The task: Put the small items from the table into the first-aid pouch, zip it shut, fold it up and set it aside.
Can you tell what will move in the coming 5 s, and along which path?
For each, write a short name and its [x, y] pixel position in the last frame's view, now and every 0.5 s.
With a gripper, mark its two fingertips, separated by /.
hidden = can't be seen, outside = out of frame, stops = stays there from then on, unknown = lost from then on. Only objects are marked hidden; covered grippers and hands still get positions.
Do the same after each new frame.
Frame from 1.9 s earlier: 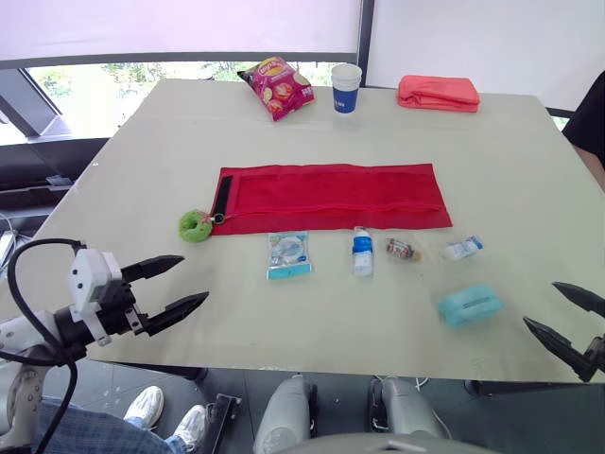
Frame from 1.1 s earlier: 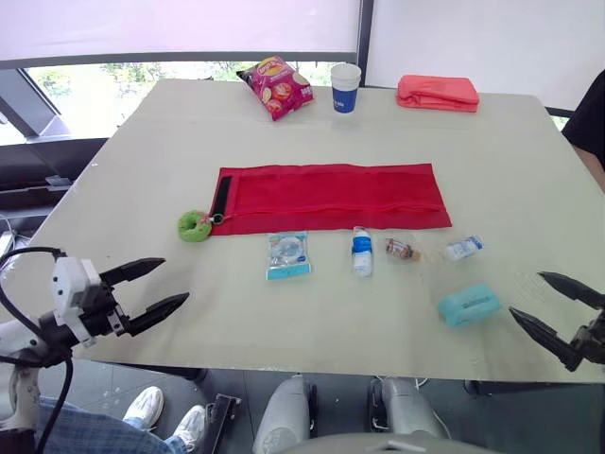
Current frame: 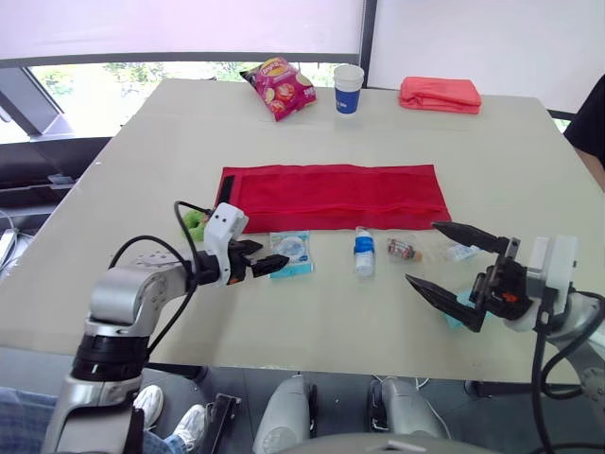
clear and blue packet: [290, 254] [294, 253] [300, 236] [347, 195] [352, 193] [357, 192] [369, 197] [409, 222] [406, 217] stops
left gripper: [264, 246]/[289, 259] [287, 247]/[290, 250] [296, 229]/[299, 232] [340, 190]/[343, 194] [346, 188]/[349, 192] [351, 186]/[354, 189] [325, 191]/[332, 201] [236, 212]/[259, 240] [246, 192]/[265, 221] [256, 186]/[268, 209] [261, 192]/[270, 208]
right gripper: [431, 223]/[405, 274] [423, 215]/[395, 267] [392, 229]/[364, 267] [344, 197]/[334, 201] [352, 194]/[345, 197] [360, 191]/[356, 193] [373, 197]/[369, 199] [414, 223]/[410, 225] [411, 219]/[408, 222] stops

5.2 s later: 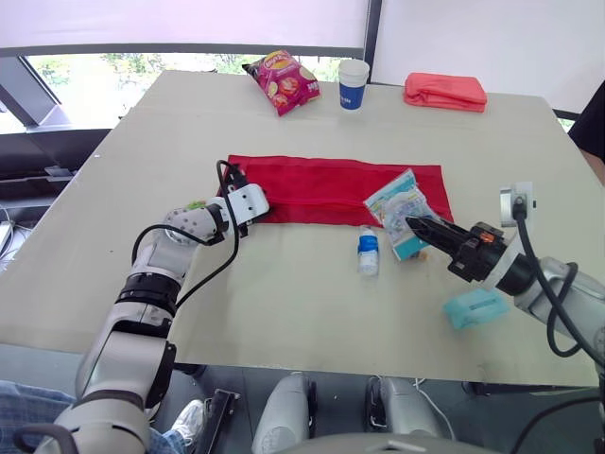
red first-aid pouch: [337, 192] [336, 191] [342, 196] [354, 210] [353, 211] [354, 211] [365, 210] [375, 211] [376, 213] [372, 212] [369, 211]
green donut charm: [199, 216] hidden hidden [215, 243] [218, 240] [216, 241] hidden hidden hidden [252, 246] [256, 253]
clear and blue packet: [403, 214] [401, 213] [401, 213] [394, 218] [394, 219] [392, 222] [381, 232] [366, 246] [336, 268] [316, 259] [312, 242]
bandage roll with blue band: [367, 253] [367, 253] [368, 253] [372, 256] [372, 256] [372, 257] [375, 258] [379, 259] [378, 260] [362, 262] [351, 262]
left gripper: [262, 195]/[270, 210] [264, 193]/[269, 202] [271, 201]/[273, 206] [281, 213]/[286, 225] [267, 211]/[286, 247] [270, 219]/[284, 243] [283, 225]/[291, 239] [295, 232]/[298, 238] [298, 237]/[301, 243] [299, 240]/[302, 245] [302, 240]/[305, 245]
right gripper: [408, 216]/[406, 219] [407, 215]/[404, 217] [406, 215]/[403, 218] [399, 221]/[396, 224] [400, 222]/[397, 225] [398, 224]/[395, 227] [387, 234]/[384, 236] [372, 246]/[369, 249] [340, 265]/[337, 268] [318, 252]/[316, 256] [321, 235]/[318, 239]

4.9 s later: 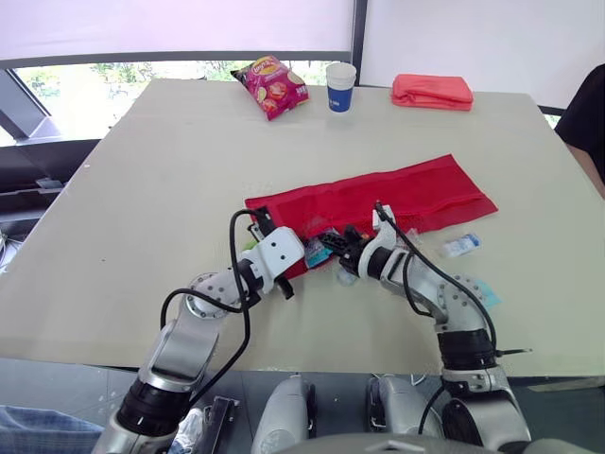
red first-aid pouch: [370, 211] [367, 209] [362, 208] [356, 206] [351, 204] [351, 204] [351, 204] [351, 204] [351, 204] [348, 206] [328, 201]
green donut charm: [256, 253] [257, 252] [262, 259] [268, 268] [272, 275] [270, 276] [270, 276] [270, 276] [270, 276] [261, 278] [215, 256]
clear and blue packet: [313, 244] [309, 235] [307, 232] [305, 231] [304, 230] [304, 229] [300, 226] [297, 223] [293, 219] [286, 220] [252, 207]
left gripper: [302, 240]/[304, 245] [305, 240]/[308, 244] [304, 241]/[306, 244] [301, 241]/[304, 245] [300, 241]/[302, 245] [303, 241]/[305, 245] [303, 241]/[305, 244] [303, 240]/[305, 244] [303, 240]/[305, 243] [301, 239]/[303, 242] [251, 223]/[253, 227]
right gripper: [321, 236]/[319, 239] [317, 232]/[315, 235] [315, 232]/[312, 236] [313, 234]/[311, 239] [312, 235]/[310, 240] [316, 235]/[314, 240] [310, 236]/[308, 241] [304, 236]/[302, 241] [297, 234]/[296, 239] [318, 231]/[316, 235] [385, 220]/[376, 230]

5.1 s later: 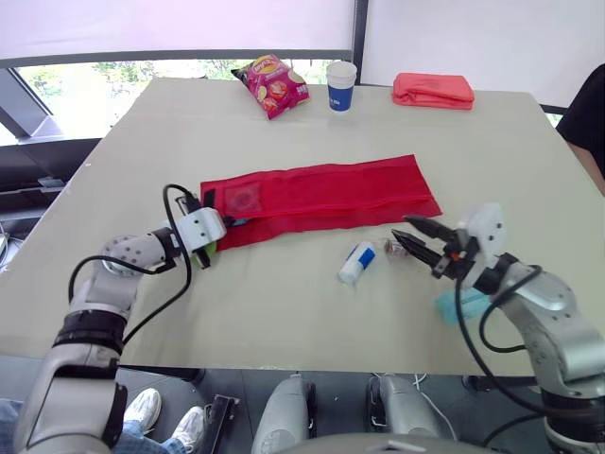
red first-aid pouch: [321, 200] [320, 200] [320, 200] [324, 199] [321, 199] [318, 197] [324, 197] [352, 217] [334, 203] stops
green donut charm: [202, 248] [195, 242] [189, 238] [194, 236] [191, 236] [189, 235] [197, 236] [215, 241] [202, 228] stops
clear and blue packet: [242, 202] [242, 201] [242, 201] [246, 200] [244, 200] [242, 198] [248, 199] [270, 208] [256, 197] stops
small bottle in clear bag: [401, 248] [403, 248] [405, 249] [407, 249] stops
small white gauze roll: hidden [462, 247] [466, 248] [466, 248] [466, 248] [466, 248] [470, 249] [471, 260] [467, 252] hidden [467, 252]
left gripper: [234, 218]/[237, 222] [252, 184]/[263, 225] [320, 174]/[331, 204] [326, 182]/[335, 218] [314, 178]/[320, 211] [309, 189]/[312, 202] [317, 196]/[319, 201] [334, 214]/[336, 219] [320, 201]/[321, 205] stops
right gripper: [403, 217]/[390, 229] [441, 206]/[410, 242] [447, 196]/[412, 232] [462, 191]/[424, 226] [462, 190]/[424, 225] [455, 197]/[419, 233] [465, 212]/[430, 247] [471, 228]/[436, 267] [444, 243]/[416, 282] [385, 225]/[371, 270] [348, 236]/[362, 276]

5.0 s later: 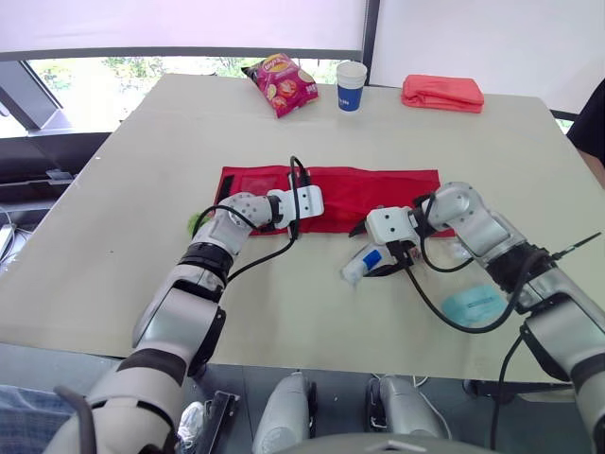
red first-aid pouch: [335, 201] [331, 201] [336, 205] [339, 209] [339, 210] [342, 211] [351, 217] [358, 222] [364, 228] [359, 226] [357, 224]
bandage roll with blue band: [361, 264] [356, 261] [372, 271] [388, 285] [389, 284] [385, 272] [371, 238] [361, 226] [352, 219] [344, 215] [343, 215]
left gripper: [320, 201]/[321, 205] [315, 201]/[317, 205] [320, 203]/[322, 208] [324, 207]/[326, 211] [324, 207]/[326, 212] [328, 209]/[329, 213] [337, 211]/[339, 214] [345, 216]/[347, 220] [354, 222]/[355, 226] [353, 218]/[355, 221] [350, 211]/[352, 215]
right gripper: [348, 236]/[362, 276] [356, 250]/[360, 263] [377, 266]/[372, 279] [400, 280]/[388, 302] [408, 278]/[393, 308] [402, 272]/[393, 284] [384, 242]/[375, 252] [372, 231]/[365, 239] [362, 225]/[357, 230] [348, 225]/[339, 234] [347, 214]/[330, 233]

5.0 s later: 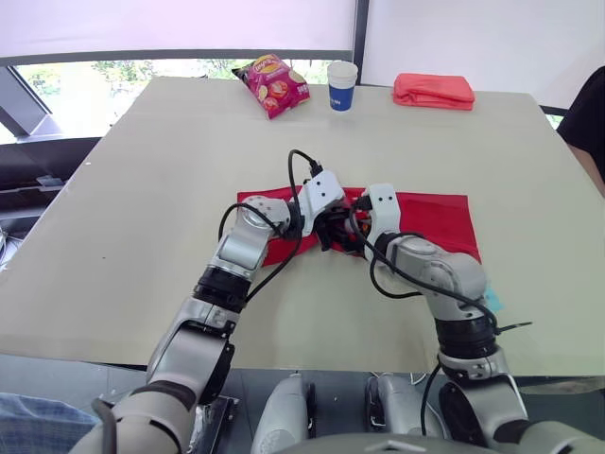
green donut charm: hidden [225, 251] [225, 251] [226, 250] [227, 250] [229, 250] [229, 250] [230, 250] [238, 251] [238, 251] [236, 255]
bandage roll with blue band: [343, 215] [344, 215] [345, 216] [346, 216] [348, 216] [349, 216] [349, 216] [351, 216] stops
small white gauze roll: hidden hidden [467, 279] [467, 279] [469, 279] [469, 277] [468, 275] [457, 254] [388, 253] [377, 233] [370, 222]
left gripper: [350, 211]/[352, 215] [349, 214]/[351, 218] [349, 214]/[351, 218] [350, 215]/[351, 219] [351, 215]/[353, 219] [352, 215]/[354, 219] [352, 215]/[354, 219] [354, 216]/[356, 219] [362, 216]/[364, 219] stops
right gripper: [347, 214]/[330, 233] [395, 214]/[365, 244] [466, 232]/[443, 271] [492, 245]/[477, 285] [484, 240]/[479, 282] [481, 248]/[479, 279] [478, 259]/[479, 276] [475, 252]/[470, 265] [393, 262]/[389, 268] [379, 240]/[376, 245] [370, 228]/[367, 233]

